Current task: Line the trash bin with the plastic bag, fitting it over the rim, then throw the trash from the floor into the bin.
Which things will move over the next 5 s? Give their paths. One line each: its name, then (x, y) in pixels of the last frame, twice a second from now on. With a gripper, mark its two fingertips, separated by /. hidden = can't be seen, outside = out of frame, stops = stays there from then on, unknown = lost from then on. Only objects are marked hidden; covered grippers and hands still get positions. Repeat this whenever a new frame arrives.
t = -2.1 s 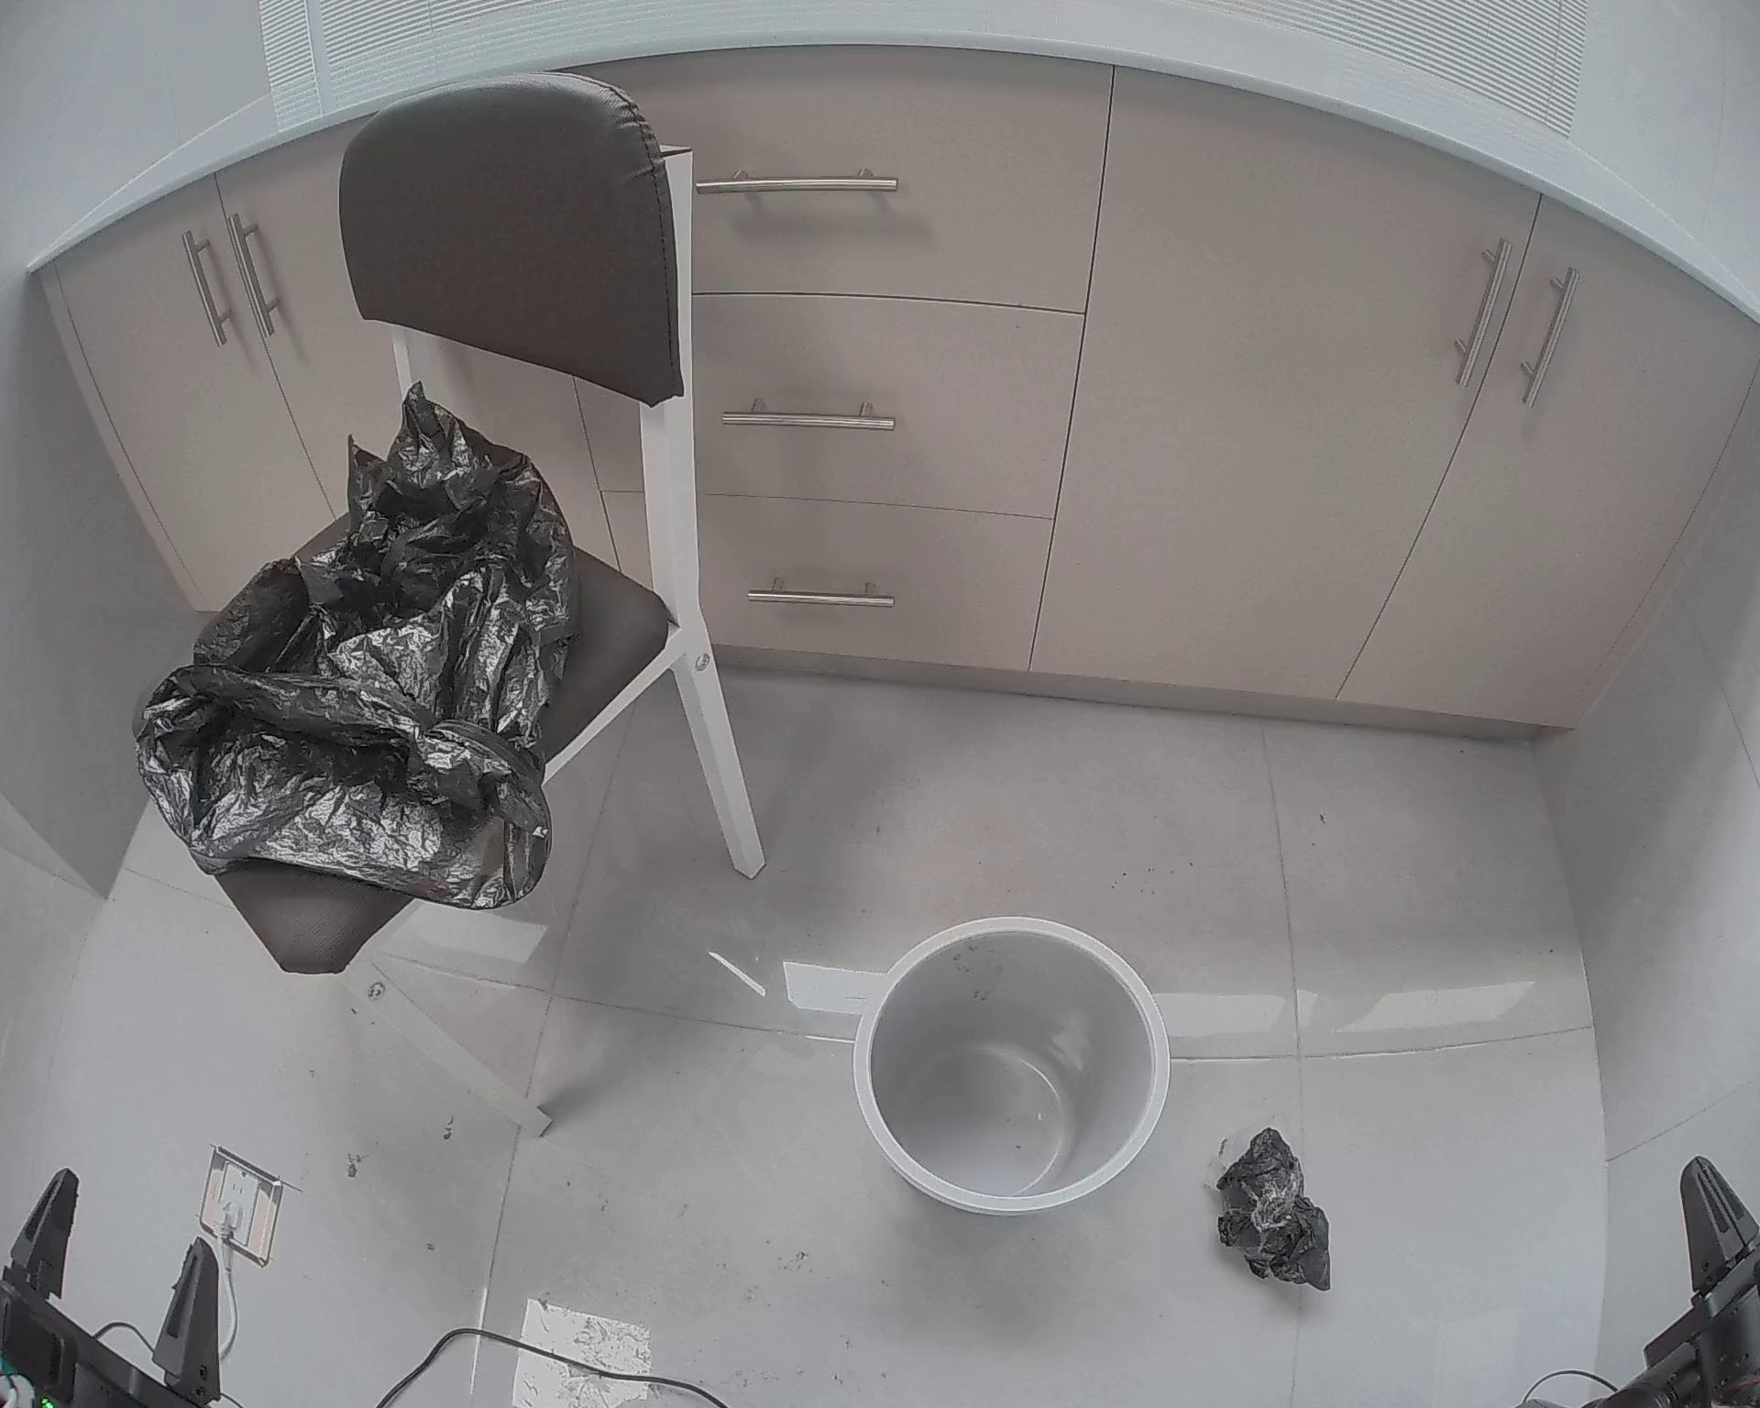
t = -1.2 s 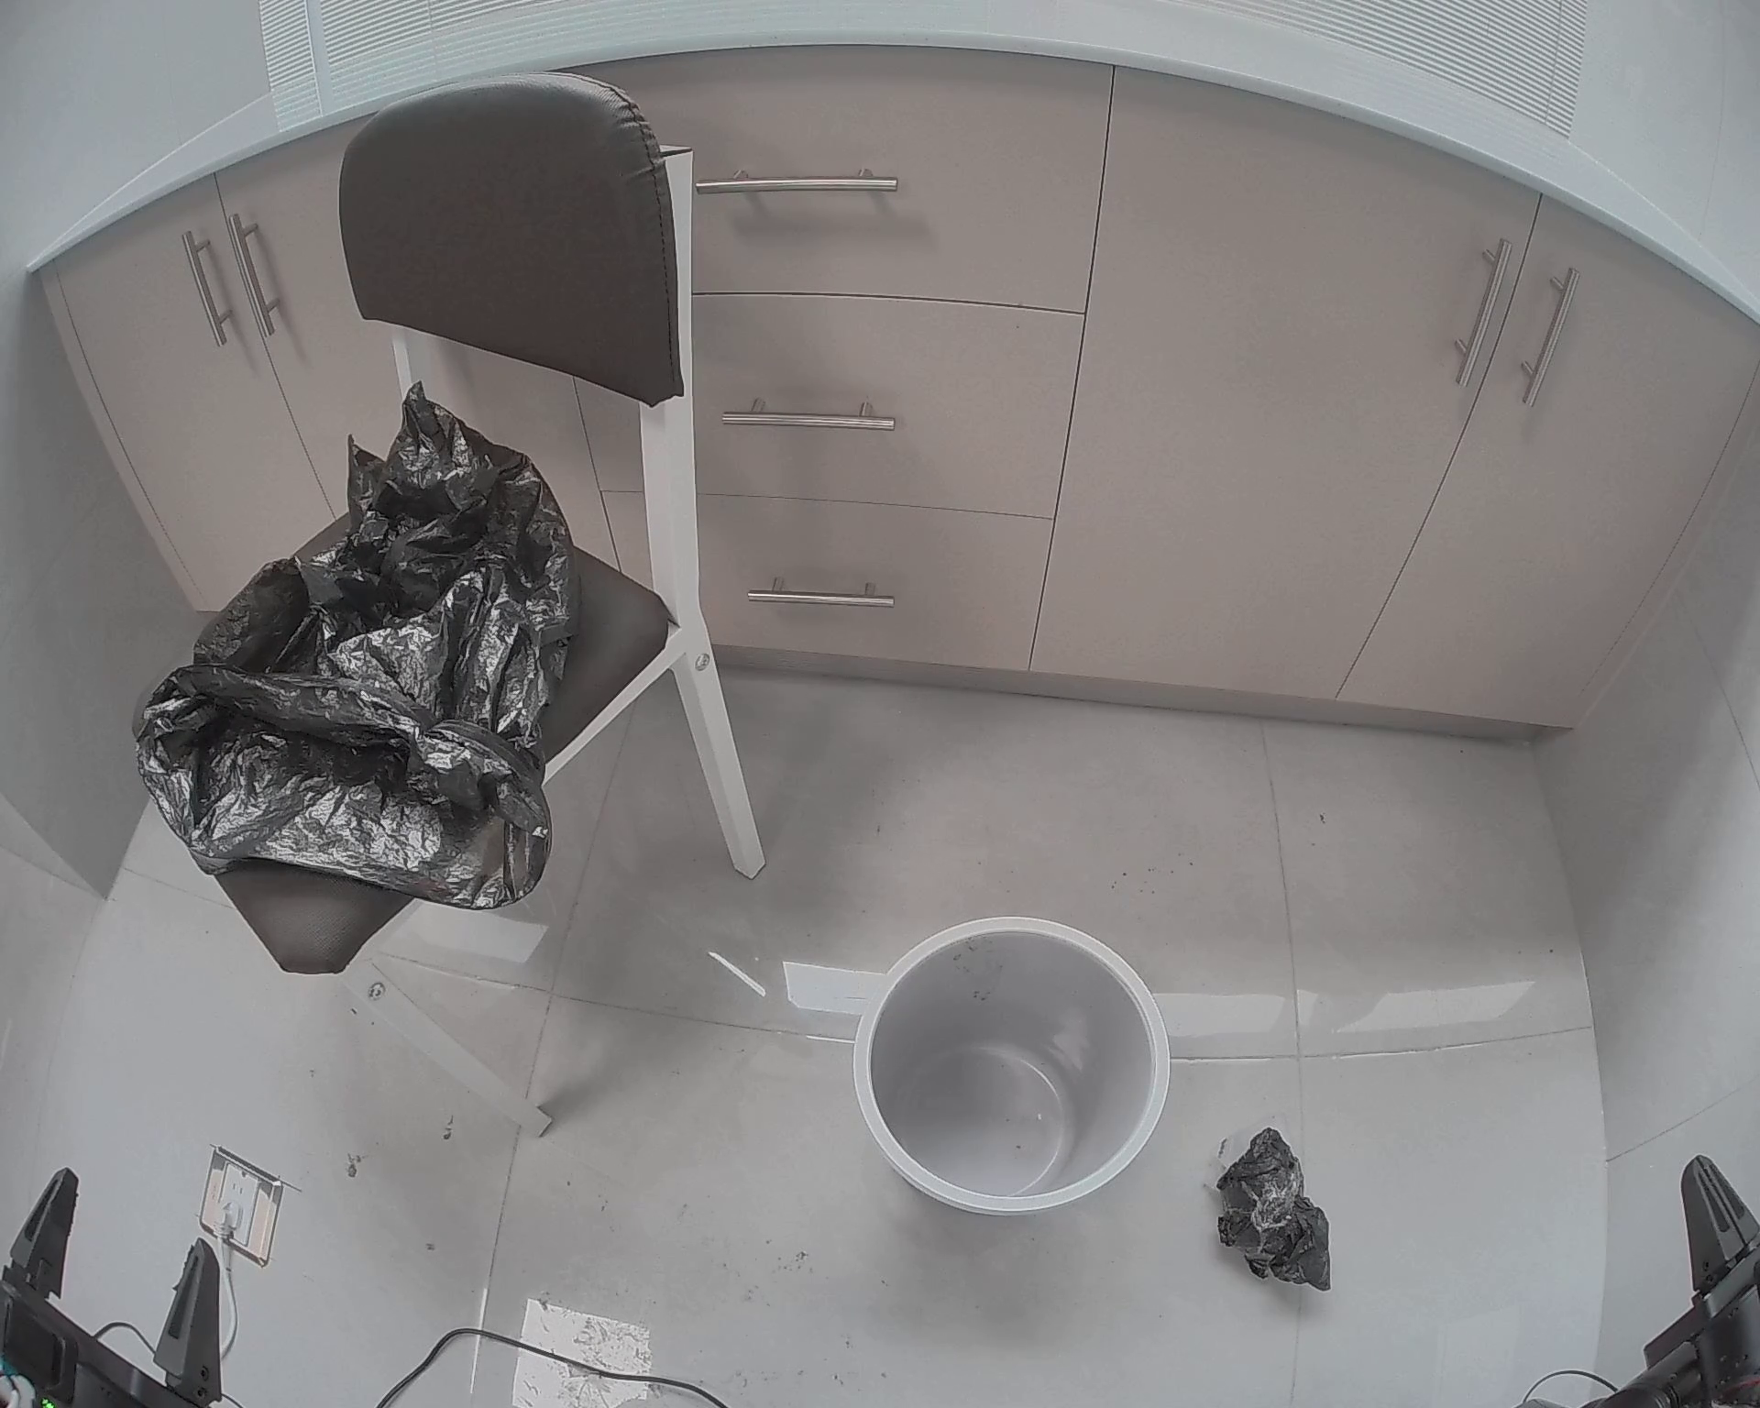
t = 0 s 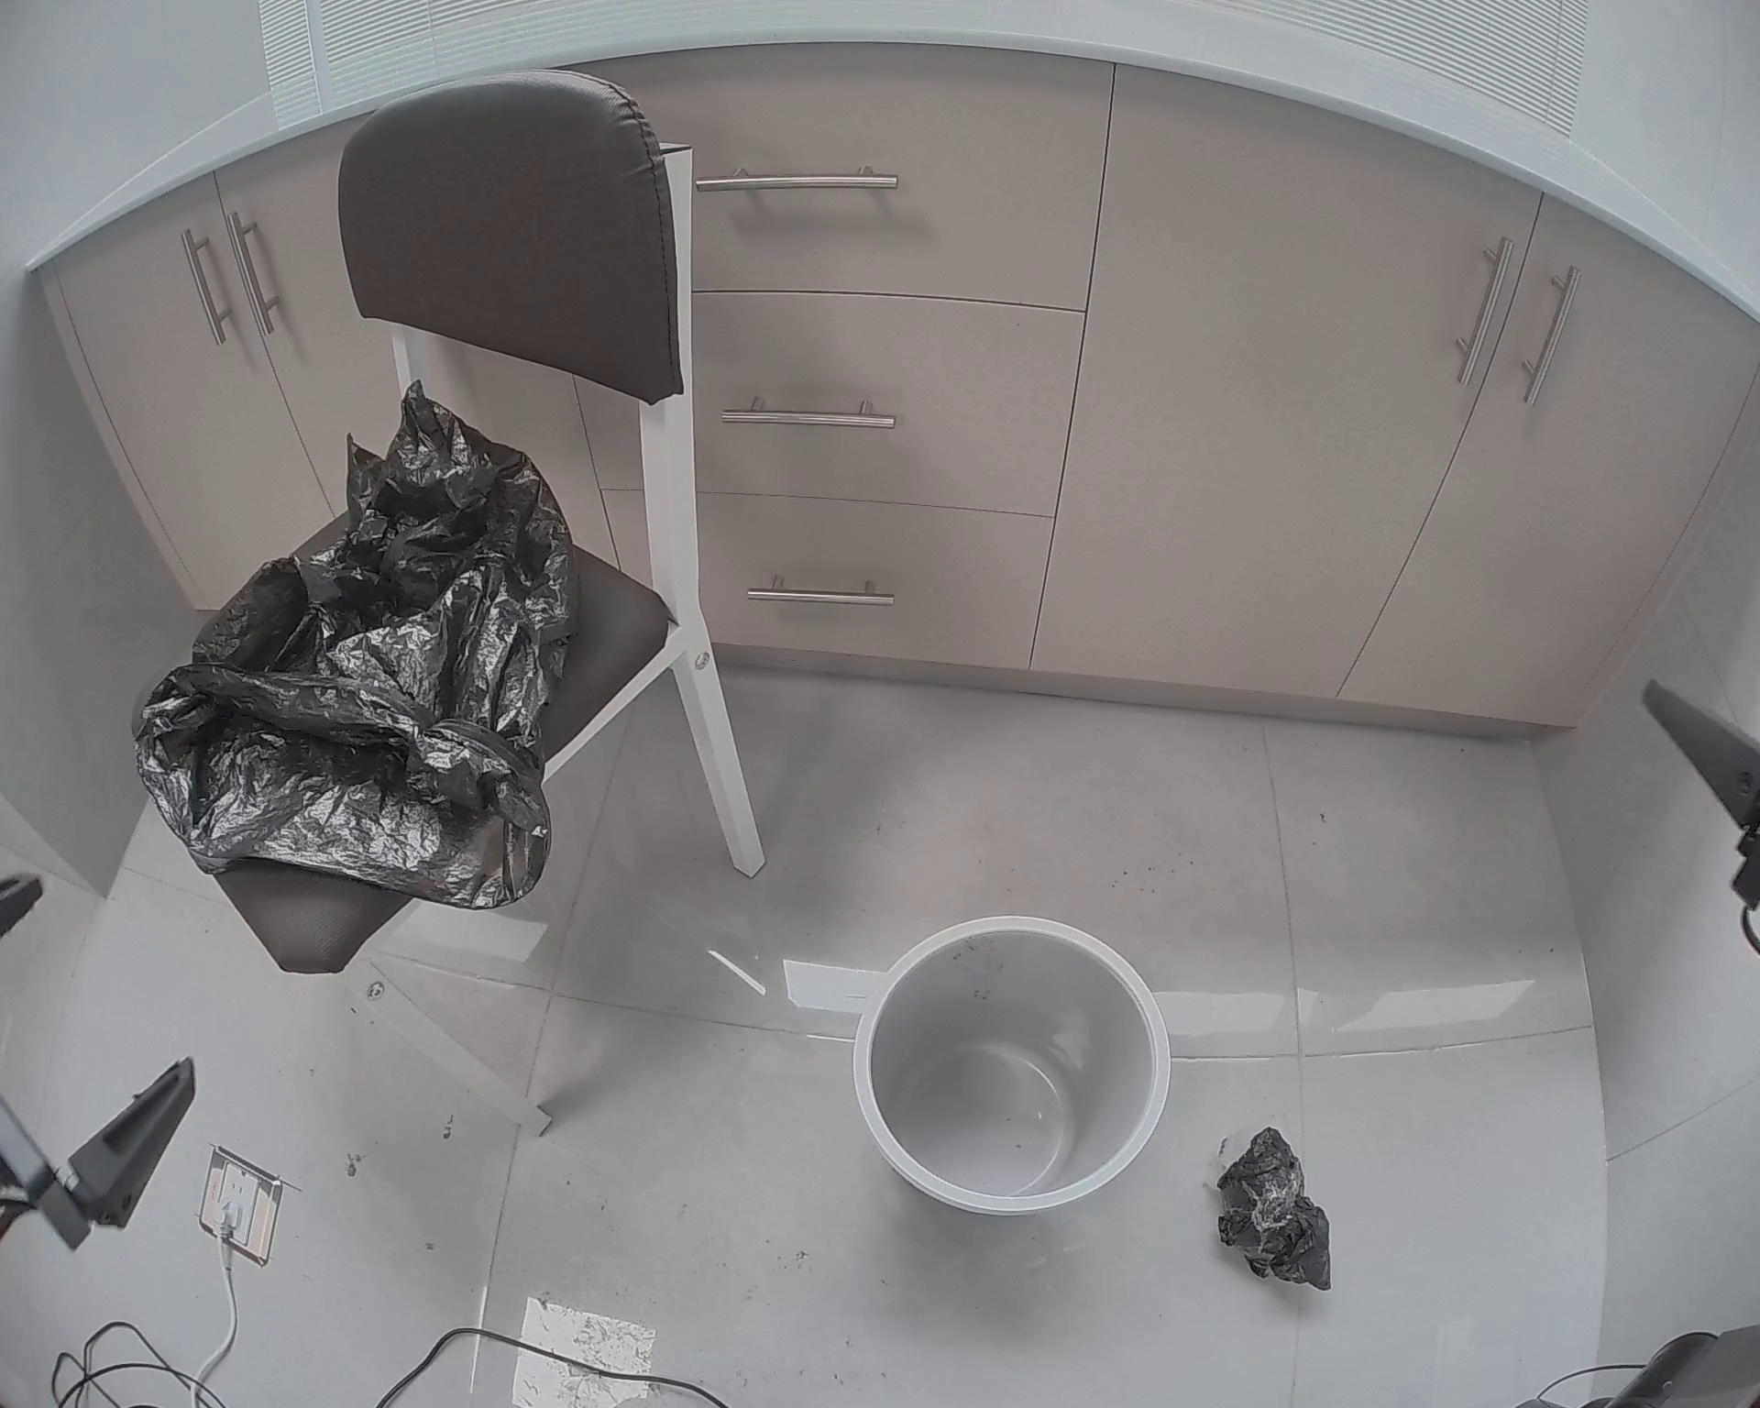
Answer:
black plastic bag: (377, 677) (377, 677) (377, 677) (377, 677) (377, 677) (378, 674) (382, 671) (474, 686) (696, 725) (917, 763) (1024, 783)
robot's left gripper: (40, 887)/(183, 1062) (279, 578)/(362, 761) (432, 604)/(468, 773) (454, 657)/(484, 821) (440, 668)/(472, 820) (449, 656)/(480, 803) (478, 734)/(480, 741) (532, 715)/(536, 720) (596, 627)/(603, 627) (801, 621)/(806, 612) (990, 540)/(996, 529)
robot's right gripper: (1652, 681)/(1654, 681) (1490, 747)/(1493, 748) (1456, 767)/(1459, 768) (1444, 773)/(1447, 774) (1441, 771)/(1445, 772) (1435, 762)/(1439, 764) (1423, 780)/(1427, 781) (1421, 795)/(1425, 796) (1413, 818)/(1417, 818) (1345, 892)/(1349, 891) (1196, 1087)/(1201, 1084)

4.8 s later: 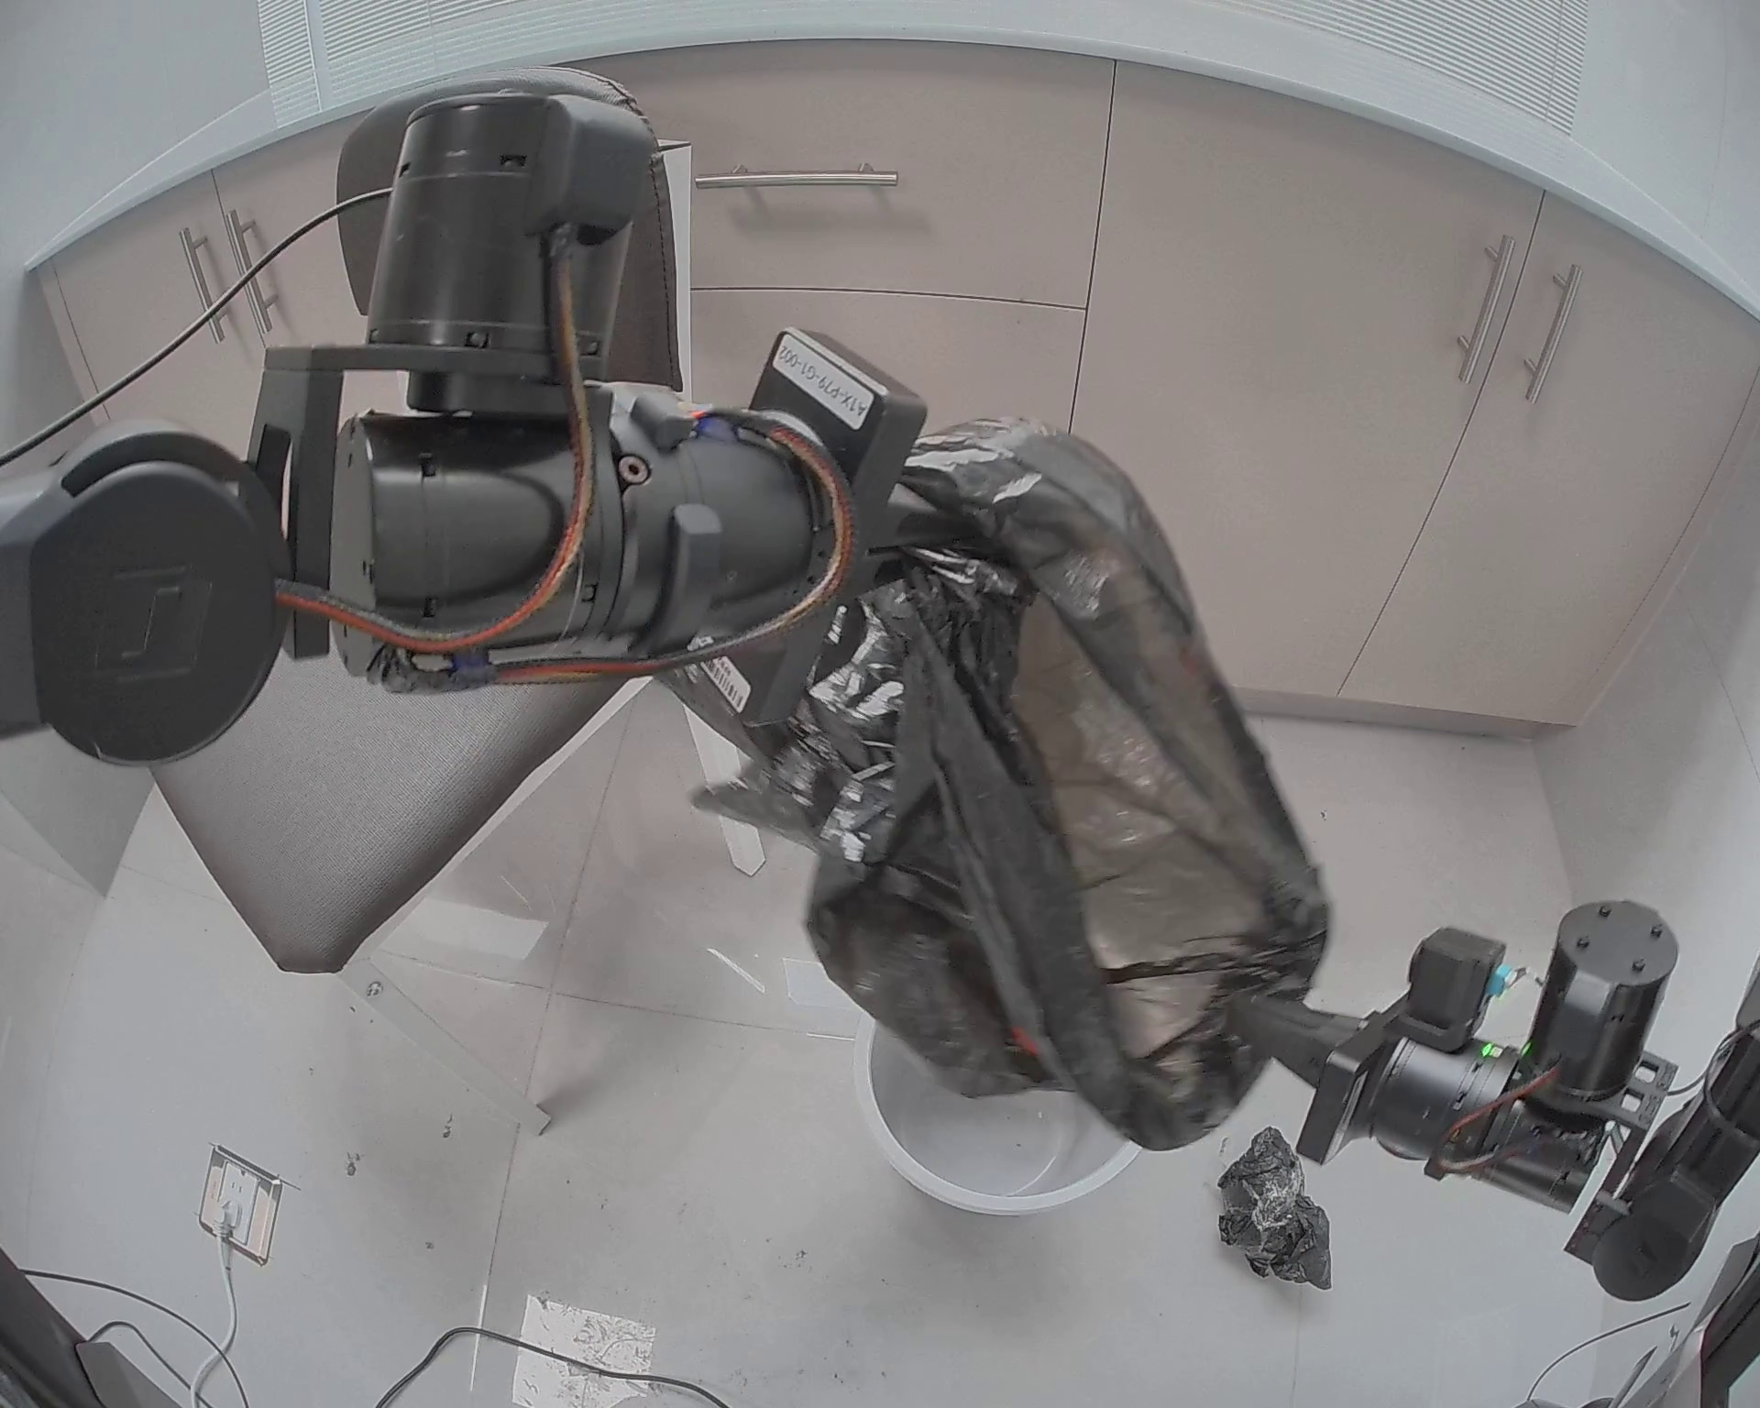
black plastic bag: (1051, 787) (984, 777) (941, 778) (950, 799) (938, 792) (971, 815) (1069, 928) (1125, 997) (1137, 1016) (1173, 1060) (1192, 1056)
robot's left gripper: (963, 533)/(968, 522) (998, 558)/(1004, 548) (970, 561)/(975, 551) (964, 561)/(969, 551) (968, 568)/(972, 558) (967, 579)/(972, 569) (952, 769)/(960, 763) (980, 886)/(989, 882) (1013, 929)/(1021, 925) (1077, 976)/(1084, 971) (1108, 1001)/(1114, 996)
robot's right gripper: (1235, 1004)/(1239, 1001) (1173, 1141)/(1178, 1137) (1122, 1165)/(1167, 1131) (991, 1076)/(1123, 1006) (962, 1017)/(1093, 956) (1026, 999)/(1033, 996) (1161, 1063)/(1167, 1059) (1232, 1097)/(1237, 1092) (1204, 1077)/(1209, 1073) (1236, 1156)/(1241, 1152) (1288, 1109)/(1293, 1105)

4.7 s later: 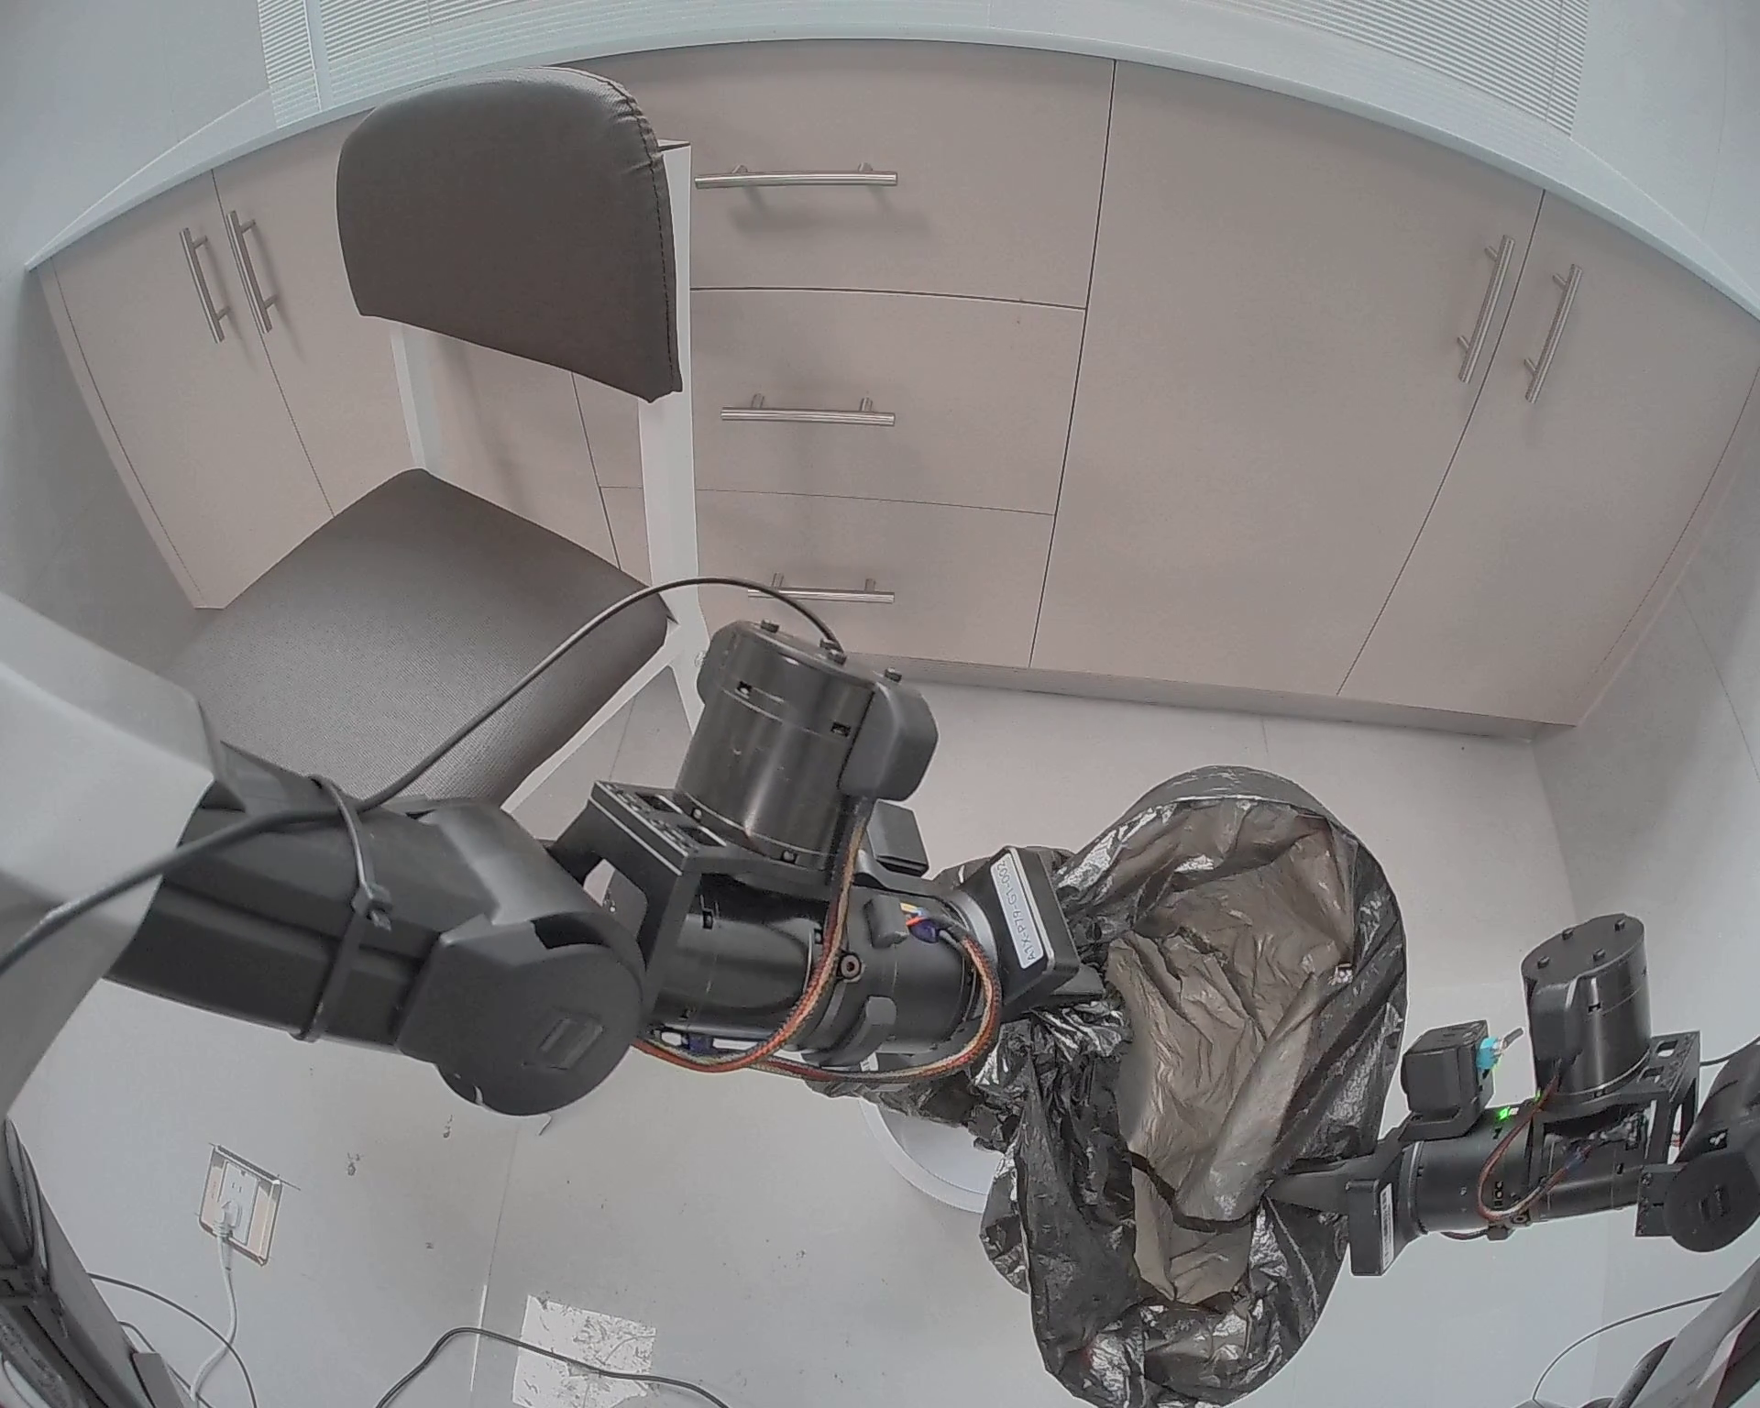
black plastic bag: (1188, 1078) (1194, 1041) (1189, 1015) (1140, 1035) (1093, 1053) (1045, 1009) (1012, 1004) (987, 996) (990, 998) (1009, 1023) (1033, 1054)
robot's left gripper: (1089, 990)/(1096, 985) (1120, 1002)/(1127, 997) (1093, 1008)/(1098, 1004) (1039, 993)/(1044, 989) (978, 964)/(982, 959) (962, 950)/(967, 945) (944, 948)/(948, 943) (915, 931)/(919, 925) (895, 928)/(899, 923) (896, 952)/(901, 947) (911, 980)/(916, 976)
robot's right gripper: (1265, 1175)/(1269, 1171) (1285, 1025)/(1289, 1021) (1233, 1015)/(1237, 1011) (1191, 1054)/(1196, 1050) (1141, 1101)/(1146, 1098) (1089, 1003)/(1094, 1000) (1037, 1007)/(1042, 1004) (1003, 1006)/(1008, 1004) (1025, 1006)/(1030, 1004) (1078, 1040)/(1083, 1038) (1156, 1110)/(1161, 1108)

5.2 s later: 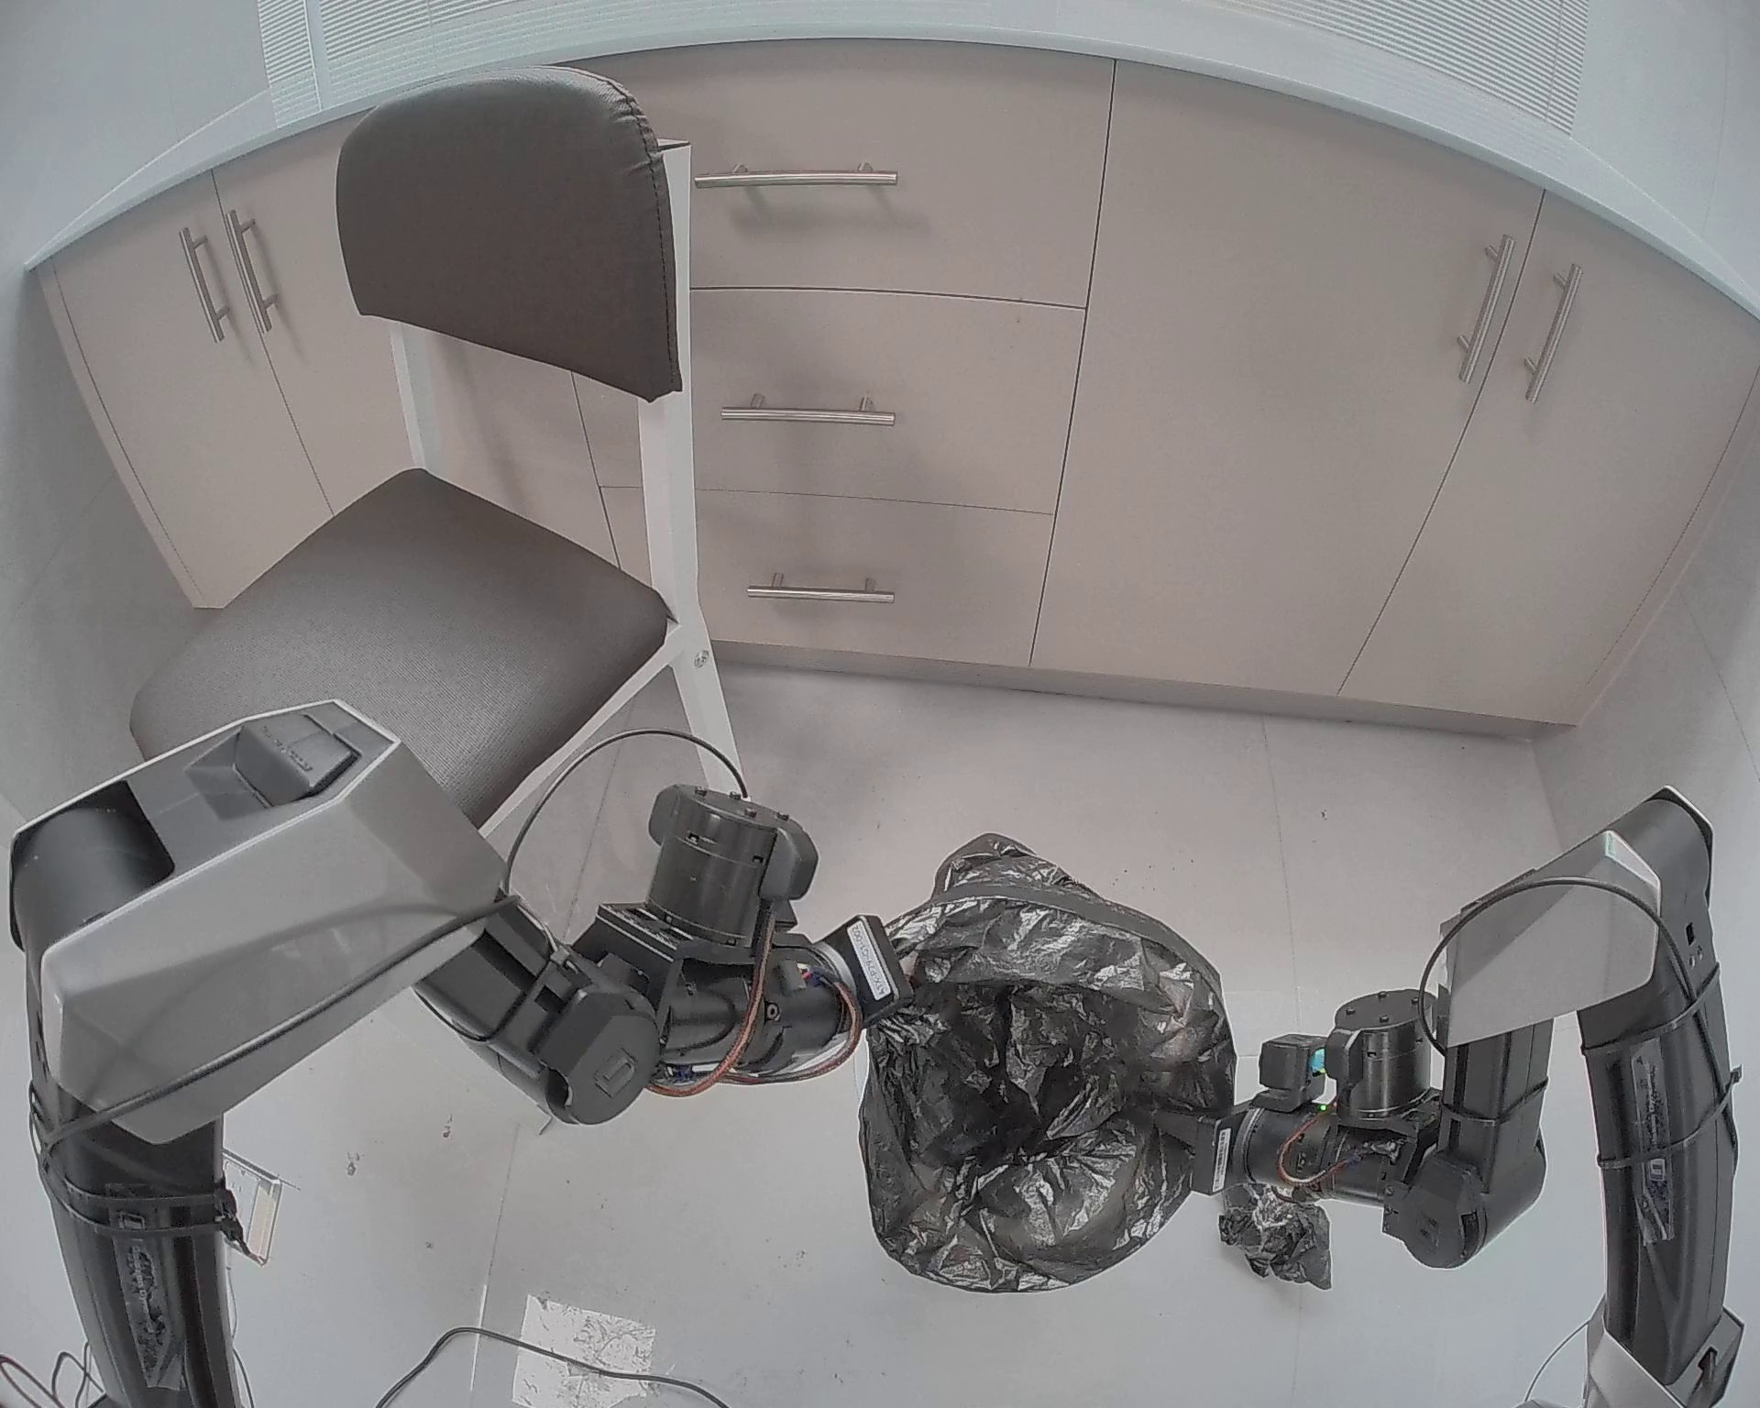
black plastic bag: (1042, 1067) (1039, 1057) (1036, 1048) (1031, 1043) (1024, 1044) (1018, 1045) (1013, 1044) (1010, 1041) stops
robot's left gripper: (905, 994)/(910, 990) (880, 1028)/(886, 1026) (860, 1001)/(866, 999) (844, 1002)/(850, 1000) (845, 998)/(851, 996) (845, 999)/(851, 997) (843, 1000)/(849, 999) (851, 986)/(856, 984) (837, 976)/(843, 974) (781, 989)/(901, 957) (735, 953)/(853, 925)
robot's right gripper: (1163, 1114)/(1167, 1112) (1179, 1086)/(1184, 1085) (1194, 1049)/(1199, 1048) (1201, 1038)/(1210, 1036) (1151, 1115)/(1248, 1074) (1093, 1021)/(1205, 968) (1048, 949)/(1159, 903) (1060, 899)/(1170, 864) (1057, 900)/(1166, 865) (1056, 894)/(1164, 860) (1068, 867)/(1173, 838)

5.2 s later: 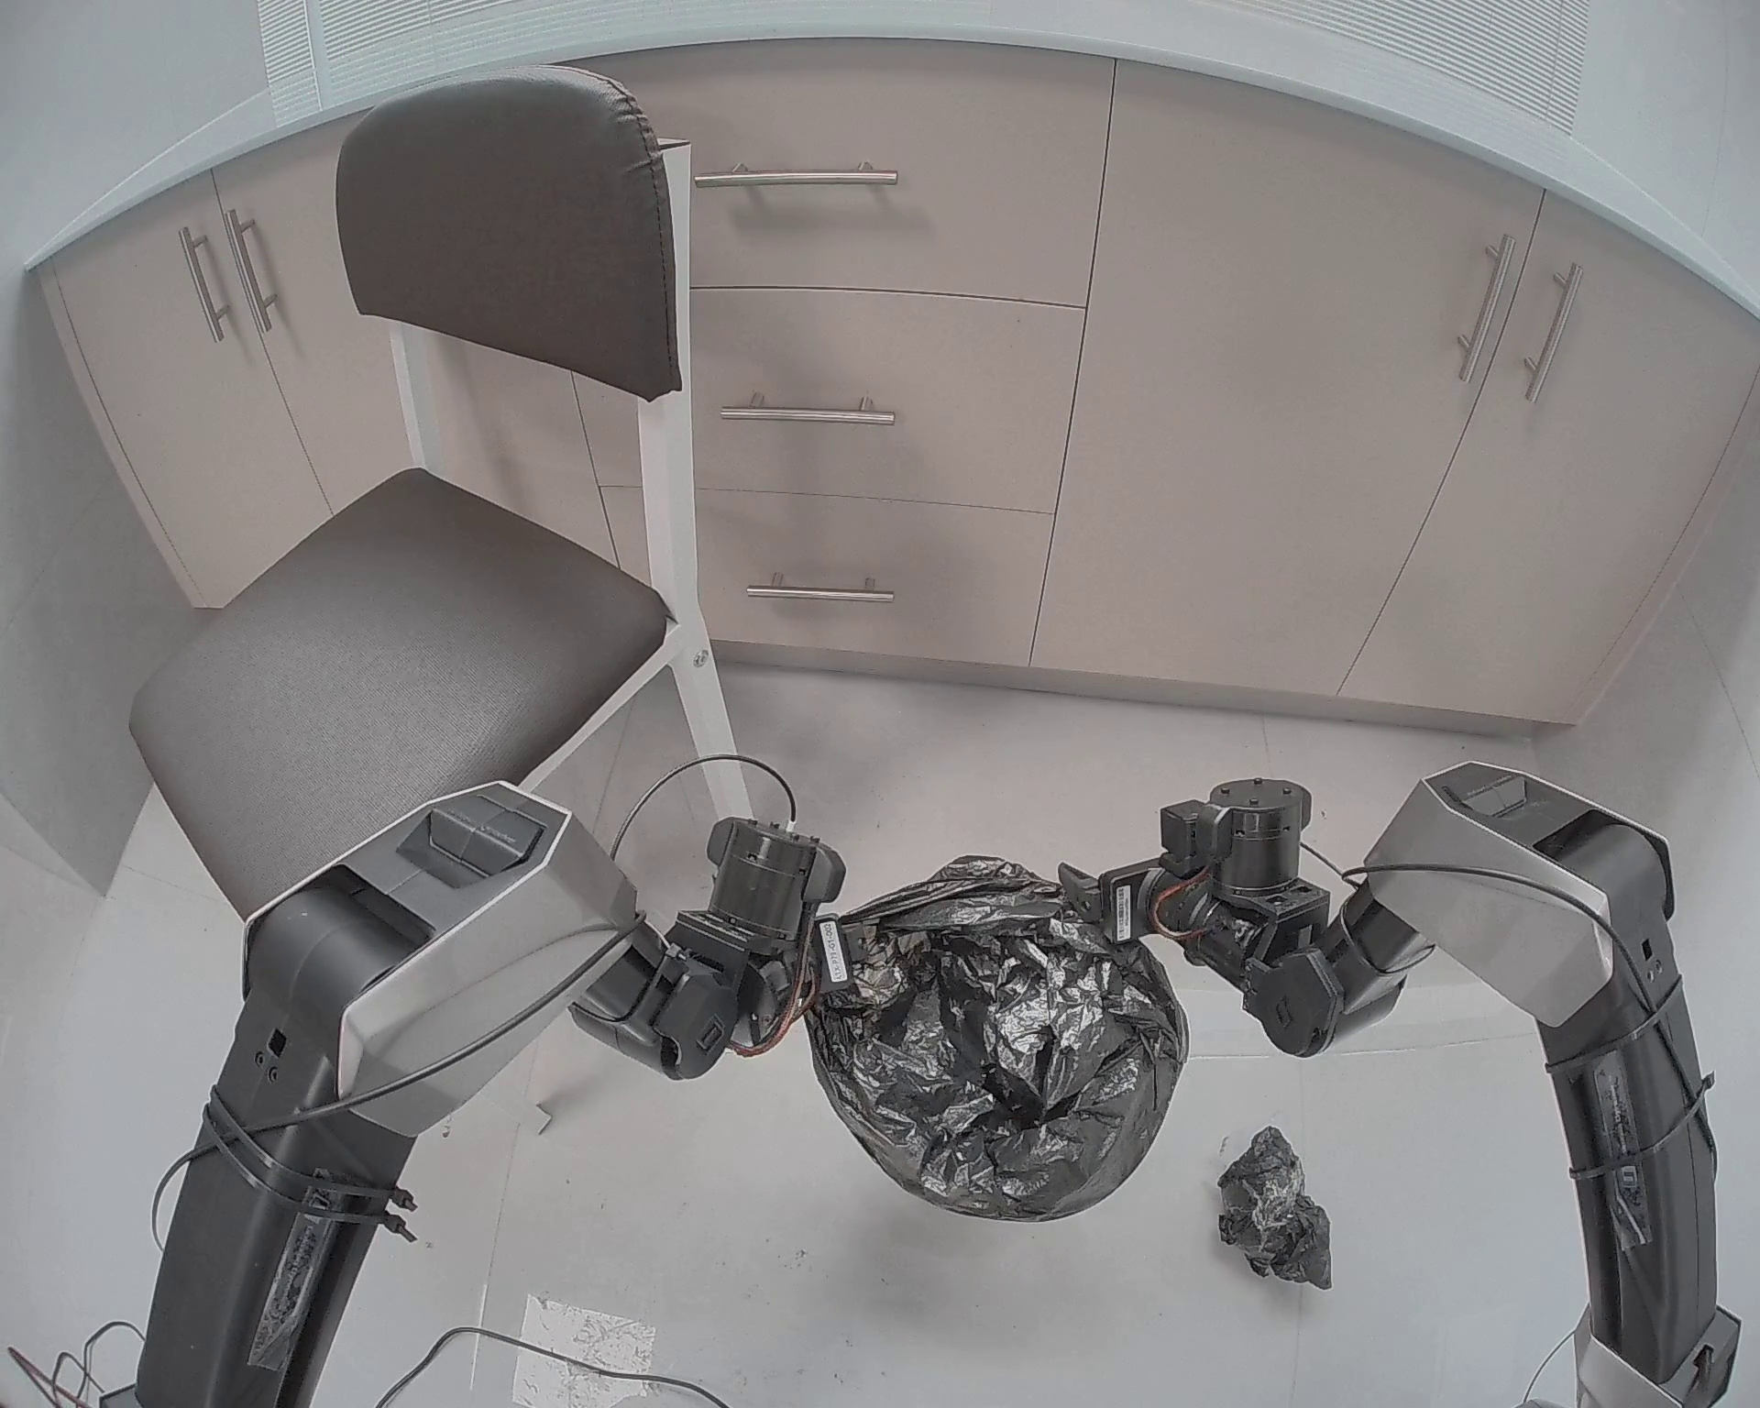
robot's right gripper: (1068, 864)/(1173, 837) (1073, 867)/(1176, 841) (1006, 916)/(1111, 870) (987, 931)/(1093, 883) (983, 912)/(1087, 867) (984, 860)/(1087, 821) (988, 854)/(1088, 819) (1012, 852)/(1110, 820) (1023, 858)/(1122, 825) (1072, 903)/(1172, 857) (1103, 968)/(1201, 929)

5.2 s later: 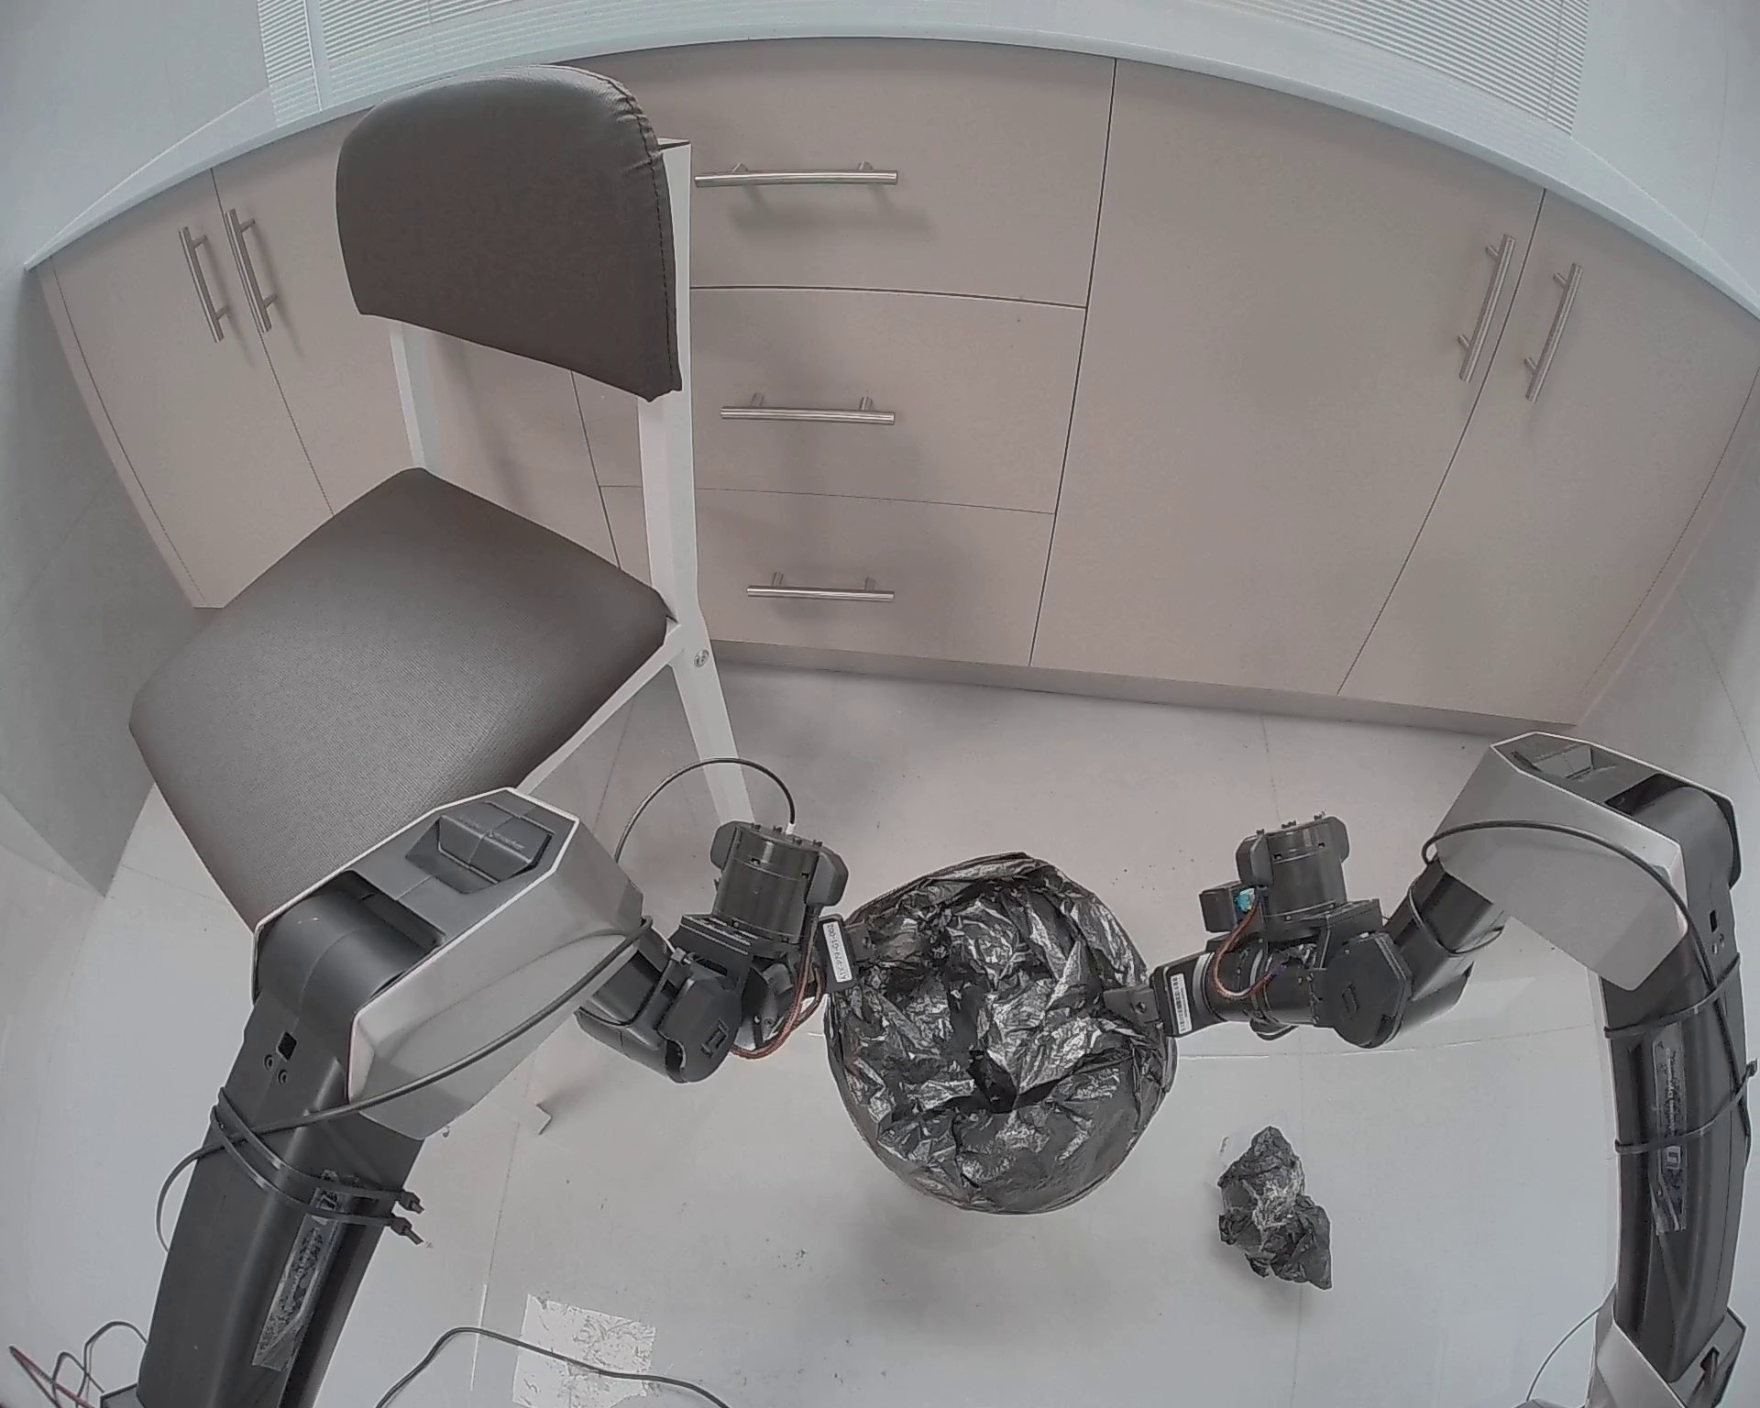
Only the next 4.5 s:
robot's right gripper: (1112, 993)/(1210, 959) (1117, 1022)/(1215, 996) (1066, 998)/(1168, 965) (986, 1044)/(1094, 1004) (950, 1036)/(1054, 1002) (965, 1060)/(1070, 1037) (969, 1074)/(1079, 1049) (954, 1134)/(1067, 1097) stops

